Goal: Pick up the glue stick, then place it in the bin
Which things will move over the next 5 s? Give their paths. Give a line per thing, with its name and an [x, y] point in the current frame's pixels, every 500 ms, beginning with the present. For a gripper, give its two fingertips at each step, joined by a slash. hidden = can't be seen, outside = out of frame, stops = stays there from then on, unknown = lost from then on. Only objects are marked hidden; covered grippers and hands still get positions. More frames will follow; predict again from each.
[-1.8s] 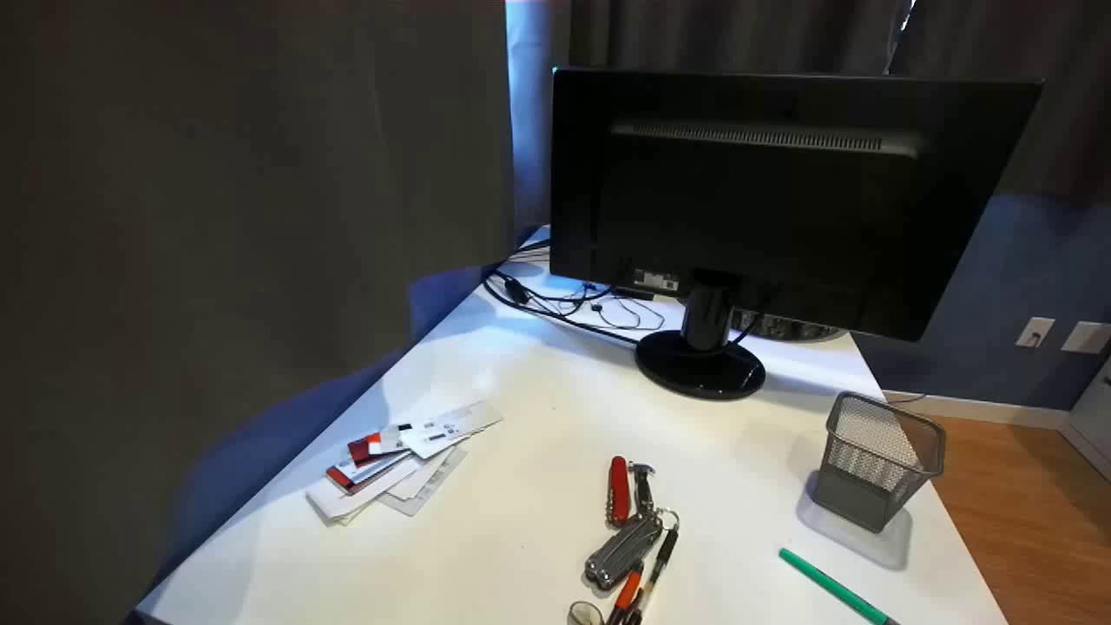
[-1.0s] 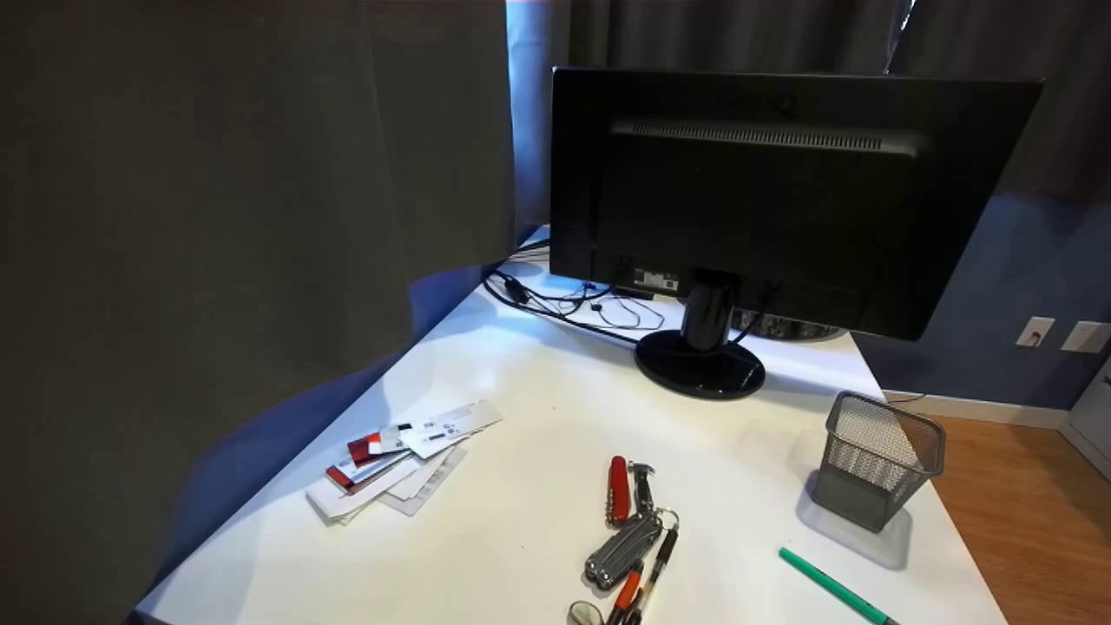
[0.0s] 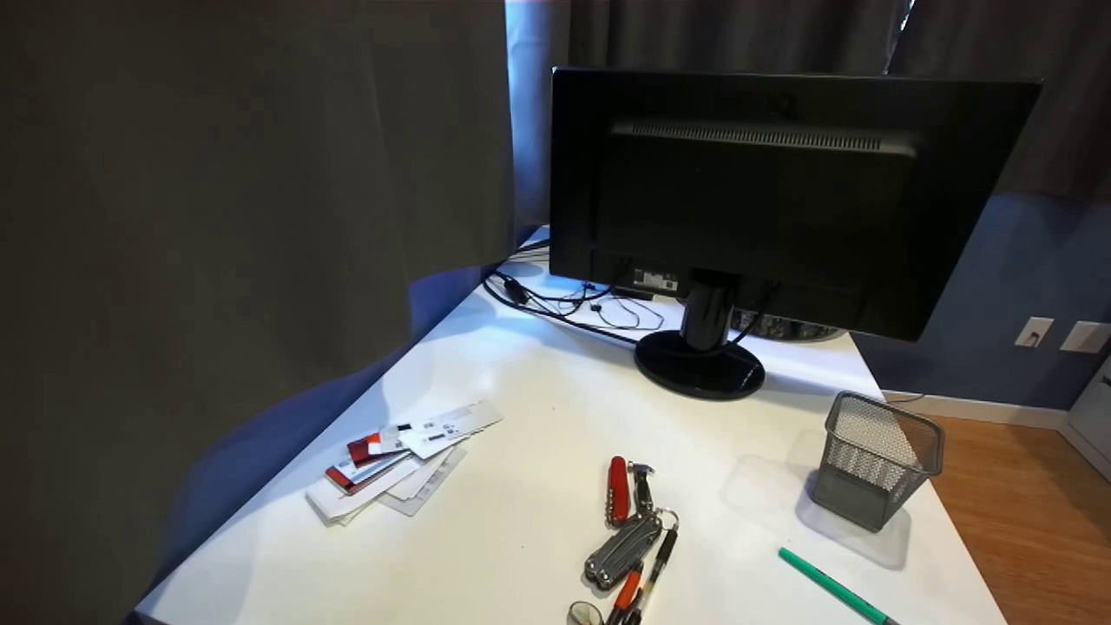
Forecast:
gripper: outside outside outside outside [1025, 507]/outside [921, 499]/outside [813, 533]/outside [756, 572]/outside [719, 615]/outside outside [718, 540]/[738, 573]

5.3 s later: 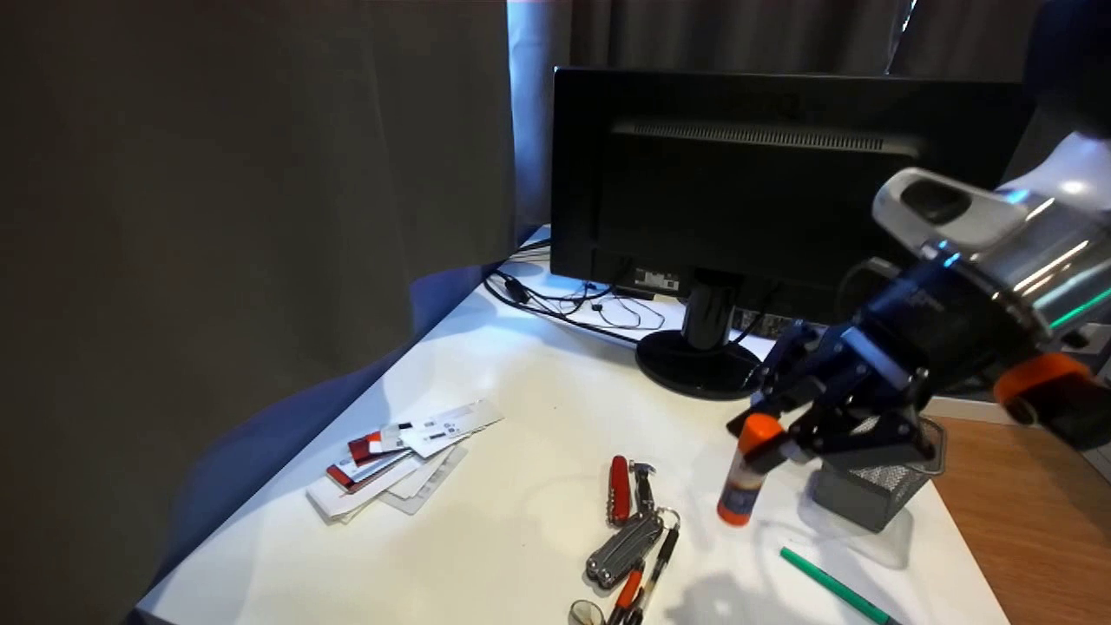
glue stick with orange cap: [748, 470] [854, 356] [901, 339] [897, 376] [892, 415] [882, 441] [879, 464] [877, 469] [877, 469] [877, 469] hidden
gripper: [736, 435]/[751, 463] [850, 320]/[857, 343] [896, 307]/[899, 325] [891, 344]/[895, 362] [889, 390]/[897, 410] [874, 412]/[880, 431] [863, 420]/[875, 457] [864, 352]/[881, 410] [866, 348]/[891, 418] [879, 457]/[915, 561] [846, 501]/[866, 592]

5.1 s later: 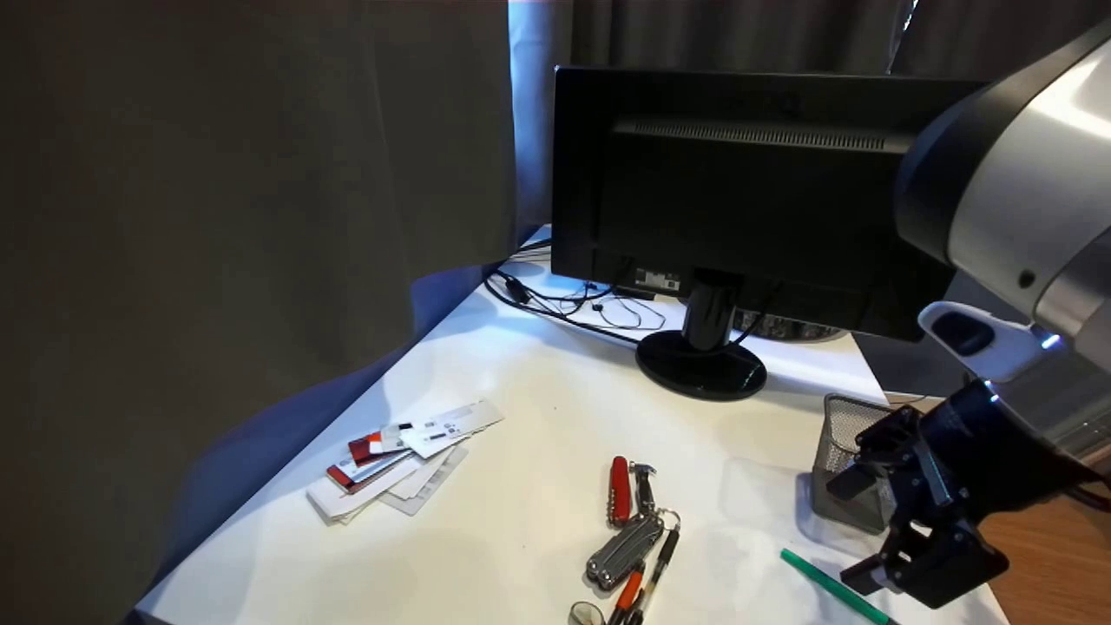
green pen: [845, 594] [845, 594] [845, 594] [845, 594] [845, 594] [845, 594] [845, 594] [845, 594] [847, 590] [864, 576] [933, 548]
gripper: [836, 496]/[851, 581] [814, 515]/[821, 592] [810, 520]/[810, 591] [802, 541]/[800, 589] [799, 552]/[798, 563] [799, 547]/[798, 564] [814, 532]/[812, 584] [817, 545]/[817, 593] [815, 567]/[815, 579] [816, 558]/[817, 567] [880, 536]/[886, 547]

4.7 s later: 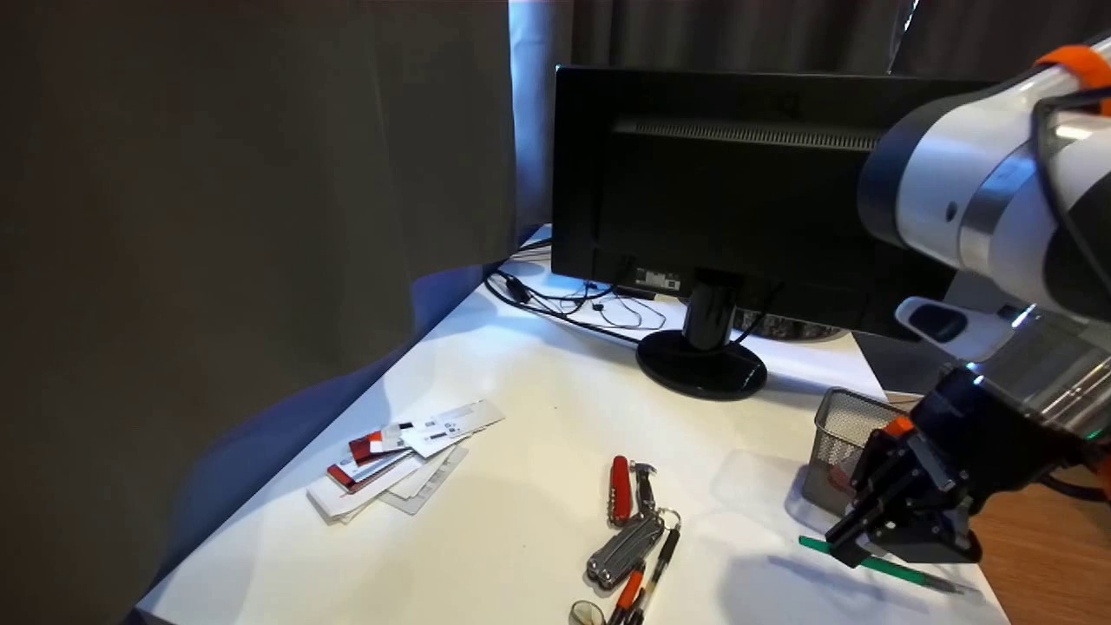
green pen: [878, 564] [970, 528] [910, 403] [879, 348] [859, 360] [842, 388] [841, 412] [852, 457] [843, 461] stops
gripper: [837, 548]/[840, 557] [918, 510]/[926, 521] [871, 381]/[876, 388] [850, 311]/[852, 316] [838, 347]/[840, 351] [815, 365]/[815, 368] [817, 380]/[818, 385] [823, 375]/[826, 399] [863, 358]/[876, 402] [917, 371]/[939, 431] [968, 347]/[992, 406]

